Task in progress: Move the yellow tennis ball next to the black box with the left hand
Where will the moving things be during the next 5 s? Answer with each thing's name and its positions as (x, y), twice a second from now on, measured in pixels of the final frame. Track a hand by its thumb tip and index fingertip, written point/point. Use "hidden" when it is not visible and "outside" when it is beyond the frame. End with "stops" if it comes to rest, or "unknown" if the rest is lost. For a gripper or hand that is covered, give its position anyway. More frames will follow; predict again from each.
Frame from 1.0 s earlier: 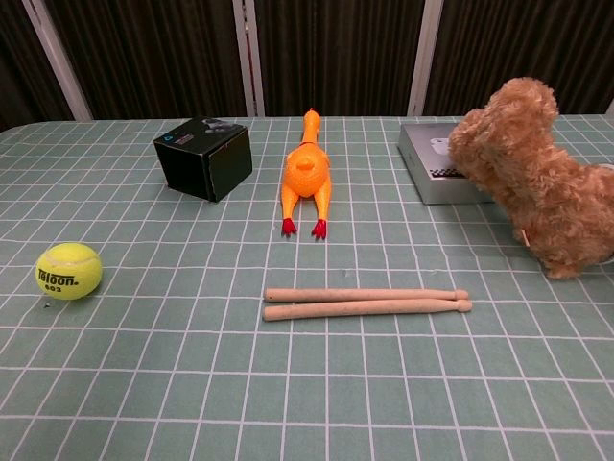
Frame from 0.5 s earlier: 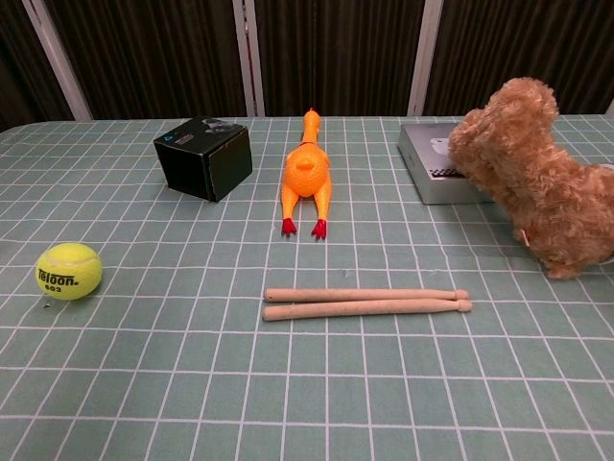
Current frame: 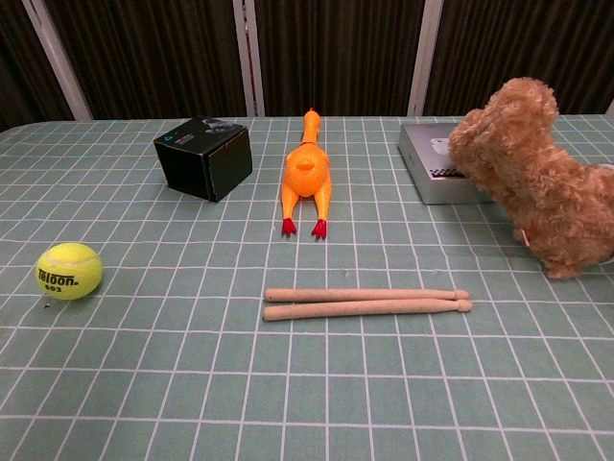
yellow tennis ball: (69, 271) (69, 271) (94, 254) (115, 236) (132, 221) (144, 206) (150, 194) (155, 184) (162, 179) hidden hidden
left robot hand: outside (23, 352)/(44, 334) (54, 330)/(98, 297) (79, 310)/(125, 266) (98, 288)/(141, 246) (113, 266)/(153, 227) (123, 253)/(159, 217) (130, 243)/(165, 210) (142, 228)/(175, 197) (155, 218)/(189, 187) (155, 218)/(190, 182)

